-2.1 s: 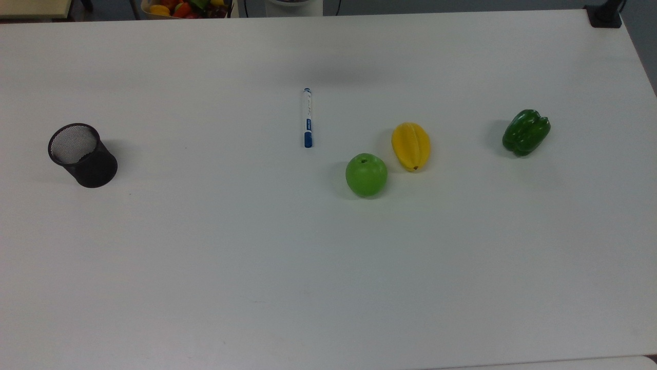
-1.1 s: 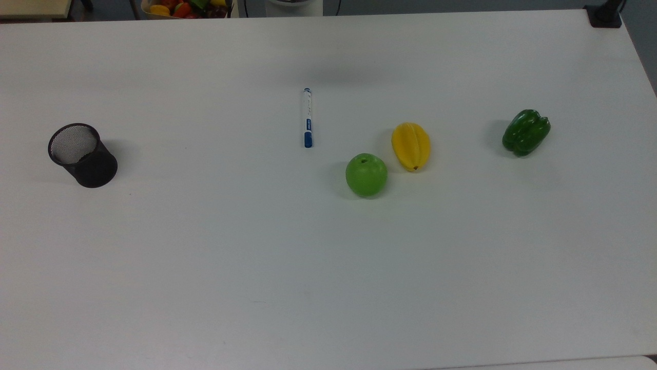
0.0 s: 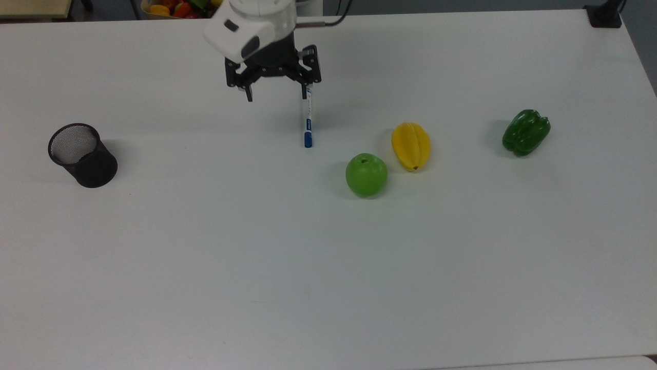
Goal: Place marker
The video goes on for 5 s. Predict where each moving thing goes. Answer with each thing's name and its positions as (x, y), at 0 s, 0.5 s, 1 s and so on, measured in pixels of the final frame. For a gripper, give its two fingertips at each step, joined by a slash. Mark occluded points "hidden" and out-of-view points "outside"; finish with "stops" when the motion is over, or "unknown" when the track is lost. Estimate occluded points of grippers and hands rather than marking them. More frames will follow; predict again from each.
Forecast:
white marker with blue cap: (308, 118) (308, 118) (308, 118) (308, 118) (306, 118) (304, 118) (298, 114) (275, 91) (248, 62) (189, 58) (117, 67)
gripper: (253, 101)/(303, 98) (275, 119)/(314, 115) (293, 129)/(321, 125) (292, 136)/(317, 132) (298, 135)/(314, 132) (302, 135)/(312, 133) (299, 132)/(306, 131) (271, 106)/(280, 106) (239, 70)/(249, 70) (177, 55)/(187, 55) (102, 71)/(112, 72)

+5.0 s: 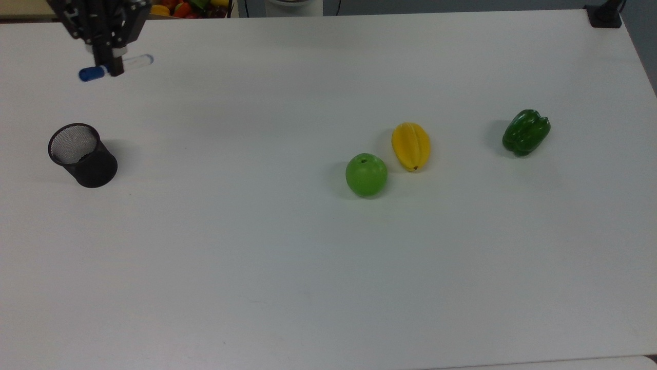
white marker with blue cap: (116, 67) (70, 98) (41, 121) (45, 138) (50, 144) (55, 151) (79, 157) stops
gripper: (101, 72)/(111, 73) (54, 100)/(63, 103) (28, 125)/(35, 129) (34, 145)/(41, 149) (38, 151)/(45, 155) (35, 148)/(51, 157) (26, 137)/(64, 158) (32, 123)/(74, 142) (65, 76)/(111, 88) (118, 32)/(165, 41) (204, 11)/(256, 19)

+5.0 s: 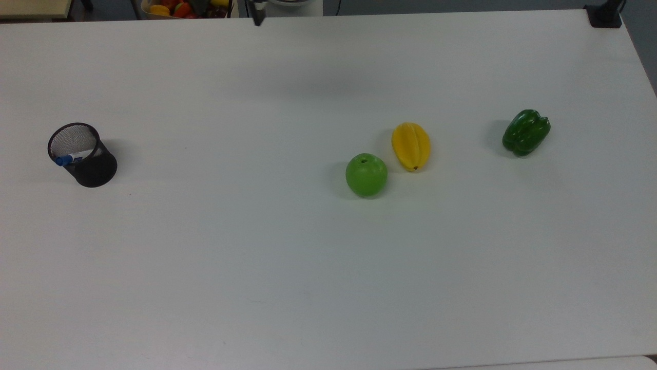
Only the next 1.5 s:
gripper: (205, 11)/(257, 19) (236, 16)/(293, 23) (218, 16)/(277, 15) (217, 1)/outside

